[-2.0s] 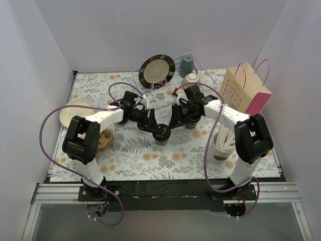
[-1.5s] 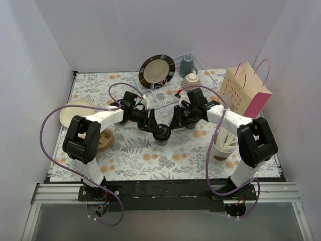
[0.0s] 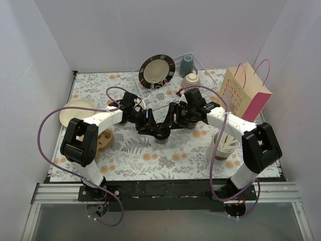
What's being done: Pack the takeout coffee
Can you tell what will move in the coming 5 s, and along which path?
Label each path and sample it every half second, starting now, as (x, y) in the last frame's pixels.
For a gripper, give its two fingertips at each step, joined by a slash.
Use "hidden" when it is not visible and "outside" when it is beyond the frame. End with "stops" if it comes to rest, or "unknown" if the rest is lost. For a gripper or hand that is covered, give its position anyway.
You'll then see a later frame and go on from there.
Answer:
robot's left gripper: (154, 135)/(159, 132) (153, 136)/(159, 132) (152, 135)/(159, 131) (150, 131)/(157, 128) (146, 136)/(151, 133) (147, 134)/(152, 132) (149, 134)/(153, 132) (150, 135)/(153, 134) (148, 136)/(153, 134) stops
robot's right gripper: (162, 126)/(170, 128) (162, 129)/(169, 131) (163, 129)/(168, 130) (162, 130)/(167, 130) (162, 131)/(167, 130) (163, 132)/(167, 131) (162, 132)/(167, 132) (162, 133)/(166, 132) (162, 133)/(165, 131) stops

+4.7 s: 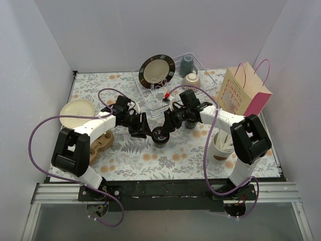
dark coffee cup with black lid: (160, 137) (161, 137) (160, 140) (159, 143) (159, 143) (159, 143) (159, 143) (159, 143) (159, 143) (158, 144) (157, 145)
robot's left gripper: (147, 137)/(153, 135) (148, 135)/(154, 134) (153, 130)/(157, 129) (148, 129)/(152, 129) (149, 136)/(151, 136) (148, 138)/(151, 137) (148, 139)/(150, 139) (148, 141)/(151, 140) (147, 139)/(151, 138) (146, 139)/(151, 138) (148, 136)/(152, 135)
robot's right gripper: (161, 133)/(163, 131) (161, 133)/(164, 131) (159, 138)/(161, 135) (159, 138)/(161, 136) (159, 138)/(161, 136) (159, 138)/(161, 136) (159, 139)/(161, 136) (159, 138)/(160, 136) (159, 138)/(161, 135) (158, 139)/(160, 136) (156, 141)/(158, 137)

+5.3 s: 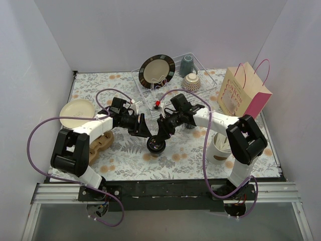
robot's left gripper: (148, 137)/(152, 136) (148, 138)/(151, 138) (149, 138)/(153, 138) (147, 122)/(153, 121) (147, 142)/(153, 141) (147, 145)/(153, 144) stops
robot's right gripper: (156, 141)/(158, 138) (156, 142)/(157, 139) (157, 142)/(159, 139) (157, 142)/(159, 139) (157, 141)/(159, 138) (157, 141)/(159, 137) (157, 140)/(159, 137) (157, 140)/(160, 136) (157, 139)/(161, 134) (160, 135)/(164, 132) (168, 146)/(172, 145)

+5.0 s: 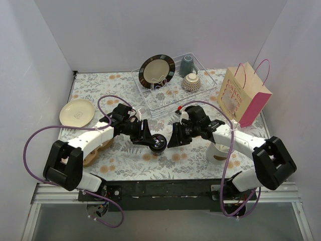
dark coffee cup with black lid: (158, 144) (157, 144) (157, 144) (158, 143) (159, 142) (160, 140) (162, 137) stops
robot's left gripper: (149, 145)/(154, 143) (149, 145)/(154, 143) (149, 144)/(154, 143) (150, 144)/(155, 142) (150, 144)/(155, 143) (153, 137)/(158, 137) (154, 135)/(158, 135) stops
robot's right gripper: (168, 146)/(172, 145) (166, 146)/(170, 146) (164, 145)/(168, 145) (165, 145)/(168, 145) (166, 146)/(167, 146) (165, 128)/(169, 128) (169, 124)/(173, 124) (166, 127)/(168, 126) (166, 126)/(168, 126) (167, 122)/(170, 121) (166, 126)/(168, 125)

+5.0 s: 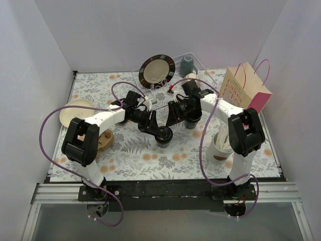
robot's right gripper: (166, 126)/(168, 125) (166, 126)/(168, 126) (167, 127)/(168, 126) (165, 118)/(168, 118) (166, 116)/(170, 115) (170, 116)/(175, 116) (174, 128)/(178, 129) (171, 131)/(174, 131) (173, 133)/(175, 133) (173, 130)/(175, 130) (173, 123)/(176, 123)

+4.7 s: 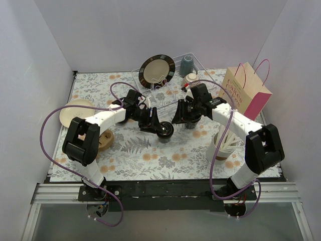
robot's left gripper: (155, 133)/(162, 131) (155, 133)/(162, 131) (156, 131)/(162, 130) (158, 127)/(162, 128) (159, 127)/(163, 128) (159, 127)/(163, 128) (159, 127)/(163, 128) (160, 127)/(163, 128) (160, 128)/(163, 128) (159, 128)/(163, 129) (158, 130)/(162, 129)
robot's right gripper: (172, 122)/(175, 122) (173, 124)/(175, 124) (171, 122)/(174, 122) (176, 120)/(179, 119) (172, 121)/(175, 121) (172, 121)/(174, 121) (173, 119)/(175, 119) (172, 120)/(174, 120) (173, 121)/(174, 120) (170, 117)/(172, 116) (172, 116)/(177, 116)

